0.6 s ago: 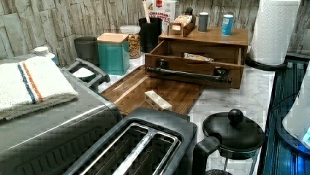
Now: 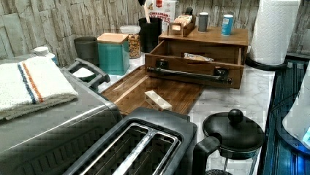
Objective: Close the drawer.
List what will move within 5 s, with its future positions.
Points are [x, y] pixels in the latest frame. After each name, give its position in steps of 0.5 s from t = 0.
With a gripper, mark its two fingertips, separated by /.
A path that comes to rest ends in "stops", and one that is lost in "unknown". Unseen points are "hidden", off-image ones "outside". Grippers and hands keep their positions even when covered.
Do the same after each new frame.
wooden drawer with metal handle: [195, 66] [195, 66] [195, 66] [195, 66] [195, 66] [195, 66] [195, 66] [195, 64] [196, 63] [197, 61] [200, 57]
black robot gripper: [141, 5]/[143, 1] [146, 19]/[148, 15] [150, 32]/[153, 29] [152, 51]/[154, 48] [153, 64]/[155, 61] [163, 73]/[165, 70] [172, 82]/[174, 80] [176, 81]/[178, 78] [180, 79]/[182, 77] [184, 78]/[186, 75] [189, 70]/[191, 68]

